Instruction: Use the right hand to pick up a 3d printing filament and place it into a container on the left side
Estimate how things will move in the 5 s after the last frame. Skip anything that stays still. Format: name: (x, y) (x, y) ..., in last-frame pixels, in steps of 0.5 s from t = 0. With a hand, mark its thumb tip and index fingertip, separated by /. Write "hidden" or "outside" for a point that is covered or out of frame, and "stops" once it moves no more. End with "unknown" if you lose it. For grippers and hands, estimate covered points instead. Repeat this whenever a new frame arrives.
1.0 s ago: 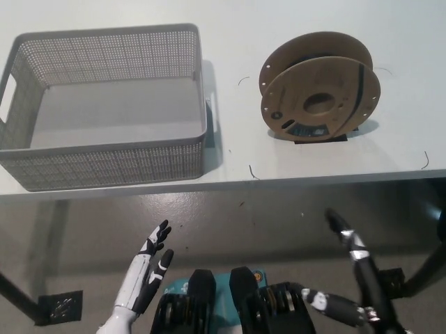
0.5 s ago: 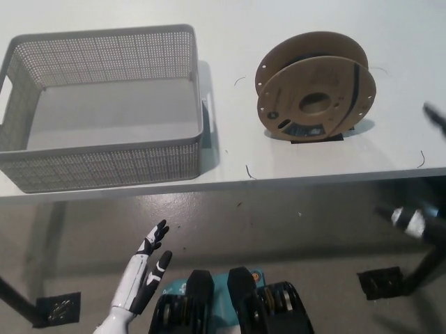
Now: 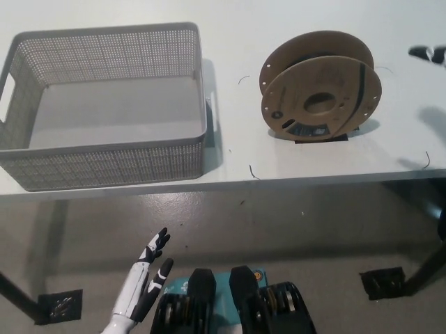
brown cardboard filament spool: (319, 86) (319, 86) (319, 86) (319, 86) (322, 86) (322, 85) (319, 81) (326, 78) (320, 98) (321, 75) (291, 32)
left robot hand: (171, 260)/(166, 229) (173, 263)/(168, 232) (174, 264)/(170, 234) (175, 265)/(171, 235) (176, 265)/(171, 234) (177, 263)/(172, 232) (176, 260)/(173, 229) stops
right robot hand: (409, 52)/(445, 0) (377, 30)/(399, 0) (337, 20)/(340, 0) (317, 41)/(314, 5) (327, 74)/(319, 25) (326, 83)/(320, 35) (316, 68)/(327, 31) (326, 53)/(351, 28) (340, 73)/(355, 89) (357, 66)/(333, 93) (329, 28)/(301, 49)

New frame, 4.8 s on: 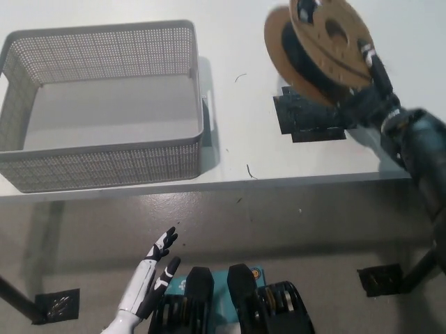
brown cardboard filament spool: (318, 48) (251, 8) (152, 35) (137, 76) (138, 96) (135, 100) stops
left robot hand: (178, 258)/(174, 228) (182, 258)/(178, 227) (186, 258)/(183, 226) (190, 257)/(187, 225) (191, 257)/(189, 225) (191, 258)/(189, 226) (190, 263)/(188, 232) (190, 265)/(188, 235) (189, 269)/(187, 239) (188, 271)/(186, 242) (186, 271)/(185, 241)
right robot hand: (360, 42)/(325, 73) (284, 7)/(263, 12) (177, 1)/(187, 25) (137, 39)/(164, 13) (133, 33)/(158, 2) outside (291, 54)/(314, 0) (301, 136)/(324, 58) (292, 225)/(317, 144) (280, 283)/(306, 208) (275, 292)/(298, 223)

